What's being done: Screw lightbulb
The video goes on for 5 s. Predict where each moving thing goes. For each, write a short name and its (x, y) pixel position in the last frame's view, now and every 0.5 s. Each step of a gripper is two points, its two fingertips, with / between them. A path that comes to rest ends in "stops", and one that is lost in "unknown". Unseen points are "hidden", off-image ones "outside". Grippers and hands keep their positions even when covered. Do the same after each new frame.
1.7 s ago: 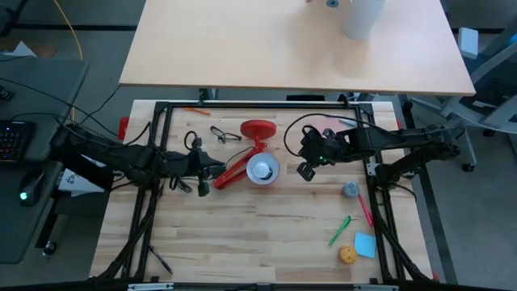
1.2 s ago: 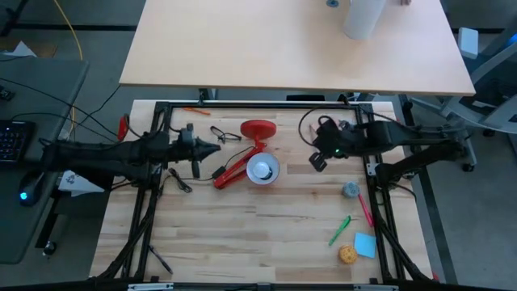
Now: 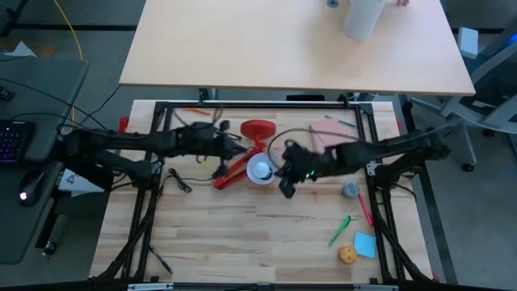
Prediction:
red desk lamp: (252, 158) (252, 158) (253, 158) (253, 158) (253, 158) (253, 158) (253, 158) (254, 157) (257, 155) (261, 154) (263, 154)
white lightbulb: (262, 170) (262, 170) (262, 170) (263, 171) (264, 171) (263, 171) (263, 171) (265, 168) (270, 164) (276, 163) (278, 164)
robot's left gripper: (247, 150)/(247, 150) (263, 154)/(263, 154) (262, 161)/(262, 161) (258, 166)/(258, 166) (252, 174)/(252, 174) (255, 156)/(255, 156) (262, 161)/(262, 161) (261, 165)/(261, 165) (258, 180)/(258, 180) (266, 155)/(266, 155) (281, 153)/(281, 153)
robot's right gripper: (275, 172)/(275, 172) (261, 187)/(261, 187) (259, 180)/(259, 180) (266, 178)/(266, 178) (280, 160)/(280, 160) (267, 170)/(267, 170) (257, 183)/(257, 183) (265, 176)/(265, 176) (276, 163)/(276, 163) (279, 169)/(279, 169) (278, 179)/(278, 179)

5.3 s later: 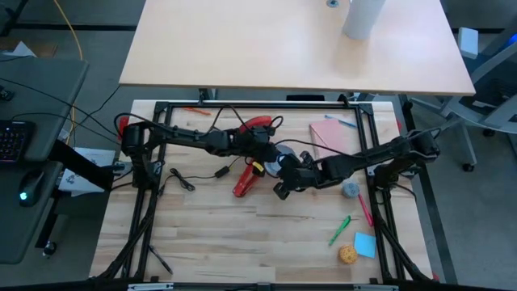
robot's left gripper: (281, 154)/(281, 154) (280, 155)/(280, 155) (279, 155)/(279, 155) (270, 170)/(270, 170) (267, 169)/(267, 169) (272, 156)/(272, 156) (276, 158)/(276, 158) (274, 166)/(274, 166) (265, 171)/(265, 171) (278, 148)/(278, 148) (286, 152)/(286, 152)
robot's right gripper: (278, 172)/(278, 172) (276, 169)/(276, 169) (276, 171)/(276, 171) (285, 162)/(285, 162) (290, 152)/(290, 152) (274, 183)/(274, 183) (272, 183)/(272, 183) (274, 182)/(274, 182) (292, 160)/(292, 160) (291, 165)/(291, 165) (281, 176)/(281, 176)

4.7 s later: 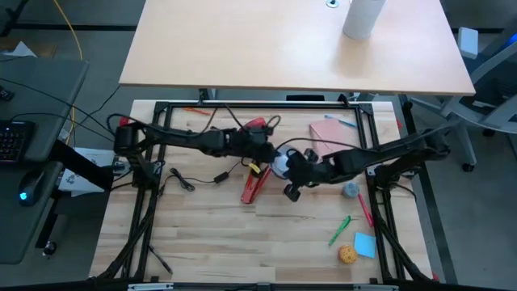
red desk lamp: (264, 157) (264, 157) (264, 157) (264, 158) (263, 160) (261, 166) (258, 169) stops
white lightbulb: (283, 163) (283, 163) (283, 163) (282, 164) (281, 167) (279, 174) (274, 179) (274, 179) (275, 179) (277, 178) (276, 182)
robot's left gripper: (281, 154)/(281, 154) (288, 146)/(288, 146) (288, 149)/(288, 149) (286, 153)/(286, 153) (279, 159)/(279, 159) (269, 183)/(269, 183) (269, 163)/(269, 163) (278, 167)/(278, 167) (277, 168)/(277, 168) (273, 173)/(273, 173) (267, 184)/(267, 184)
robot's right gripper: (284, 174)/(284, 174) (283, 176)/(283, 176) (283, 172)/(283, 172) (282, 173)/(282, 173) (291, 171)/(291, 171) (294, 154)/(294, 154) (289, 164)/(289, 164) (273, 188)/(273, 188) (270, 192)/(270, 192) (280, 187)/(280, 187) (295, 163)/(295, 163)

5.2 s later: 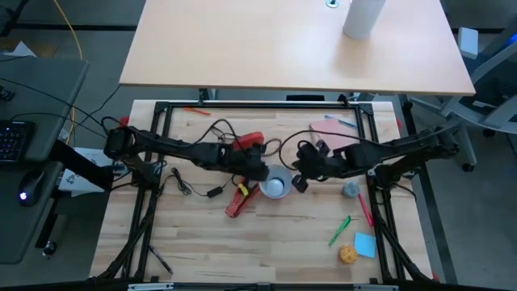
white lightbulb: (275, 186) (275, 185) (277, 182) (277, 177) (277, 173) (278, 173) (279, 172) (279, 172) (277, 172) (279, 167) (285, 156)
robot's left gripper: (269, 173)/(269, 173) (275, 171)/(275, 171) (271, 175)/(271, 175) (271, 178)/(271, 178) (270, 176)/(270, 176) (268, 169)/(268, 169) (247, 168)/(247, 168) (246, 181)/(246, 181) stops
robot's right gripper: (293, 164)/(293, 164) (269, 198)/(269, 198) (275, 194)/(275, 194) (277, 180)/(277, 180) (275, 171)/(275, 171) (282, 183)/(282, 183) (279, 179)/(281, 169) (276, 185)/(276, 168) (280, 183)/(278, 167) (278, 177)/(276, 165) (275, 172)/(274, 160)

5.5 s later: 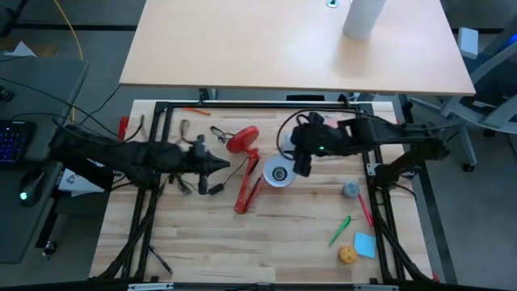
white lightbulb: (292, 145) (298, 150) (317, 170) (310, 182) (304, 191) (303, 192) (300, 207) (291, 223) (283, 239) (268, 234) (258, 222)
robot's left gripper: (230, 164)/(230, 164) (213, 163)/(213, 163) (212, 163)/(212, 163) (212, 181)/(212, 181) (213, 178)/(213, 178) (213, 180)/(213, 180) (213, 181)/(213, 181) (212, 181)/(212, 181) (212, 183)/(212, 183) (212, 183)/(212, 183) (200, 174)/(200, 174)
robot's right gripper: (285, 151)/(289, 138) (291, 157)/(296, 145) (313, 175)/(319, 164) (310, 204)/(314, 193) (297, 194)/(301, 185) (296, 195)/(301, 184) (293, 196)/(297, 183) (297, 174)/(299, 163) (300, 171)/(304, 160) (303, 174)/(308, 165) (315, 169)/(318, 160)

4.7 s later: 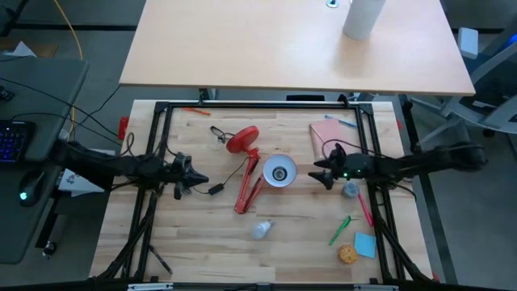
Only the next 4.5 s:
white lightbulb: (262, 230) (257, 218) (258, 213) stops
robot's right gripper: (307, 174)/(312, 165) (320, 165)/(321, 156) (328, 159)/(326, 150) stops

